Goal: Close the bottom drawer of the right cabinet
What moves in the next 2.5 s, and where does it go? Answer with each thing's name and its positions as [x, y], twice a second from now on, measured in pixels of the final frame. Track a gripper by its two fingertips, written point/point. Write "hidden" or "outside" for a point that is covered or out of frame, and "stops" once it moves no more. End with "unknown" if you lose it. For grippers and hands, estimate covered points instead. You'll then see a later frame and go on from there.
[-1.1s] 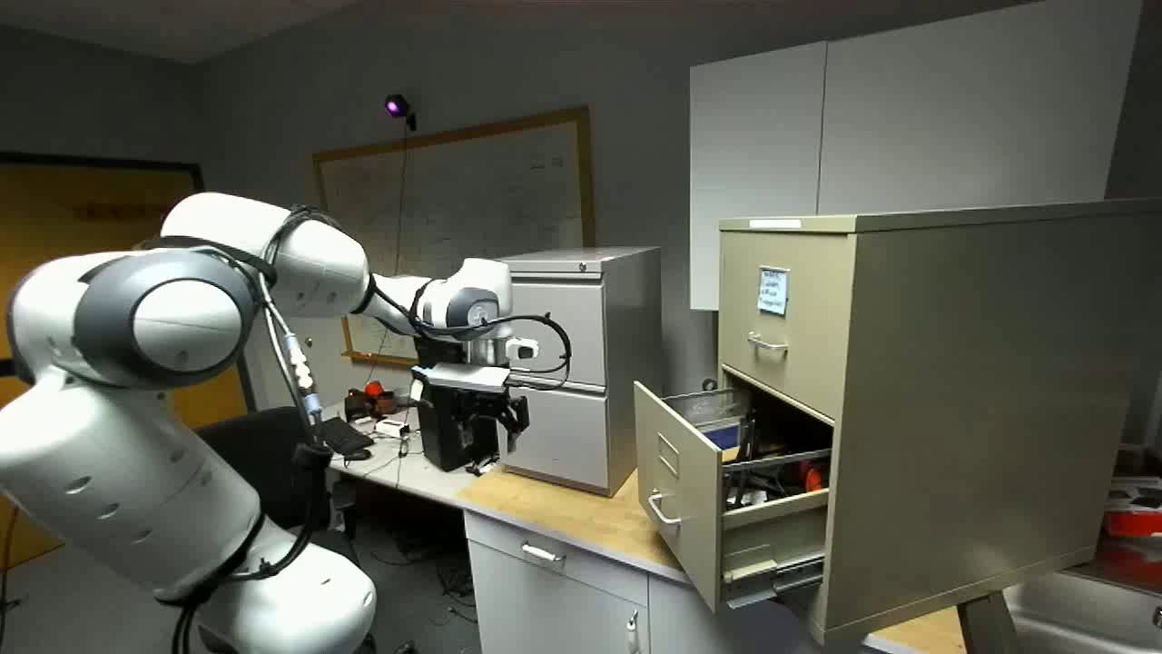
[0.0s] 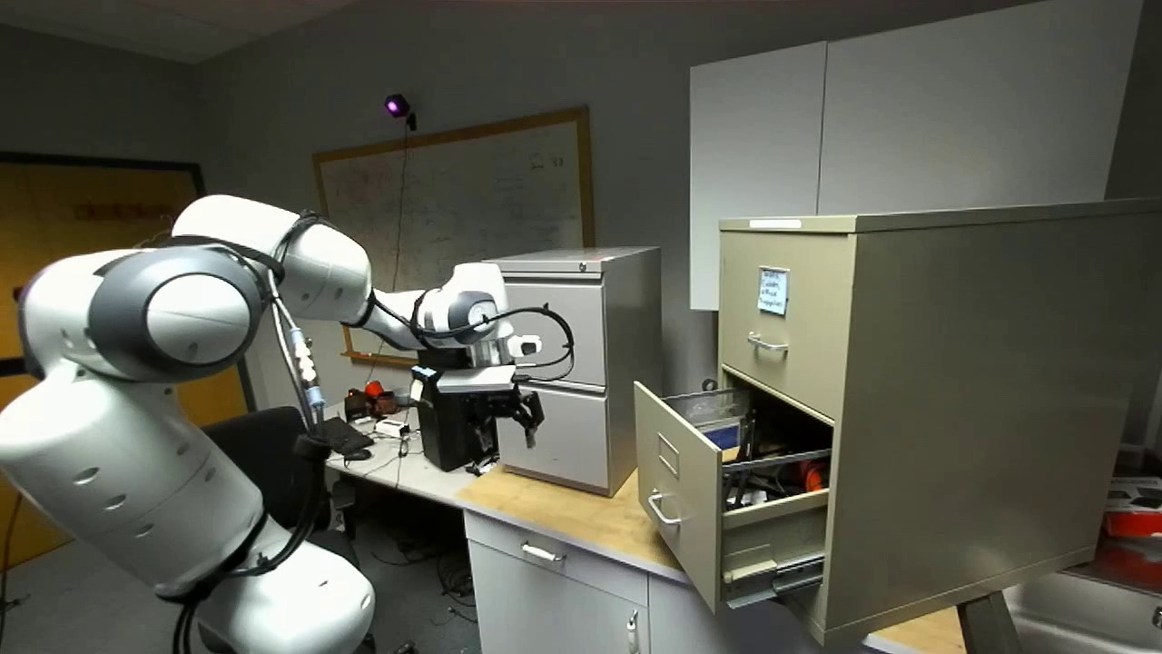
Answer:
beige metal drawer: [723, 487] [723, 487] [723, 487] [734, 485] [755, 480] [773, 471]
gripper: [530, 446]/[489, 446] [570, 446]/[550, 456] [619, 427]/[619, 427] [656, 417]/[656, 417] [693, 421]/[693, 421] [727, 408]/[727, 408]

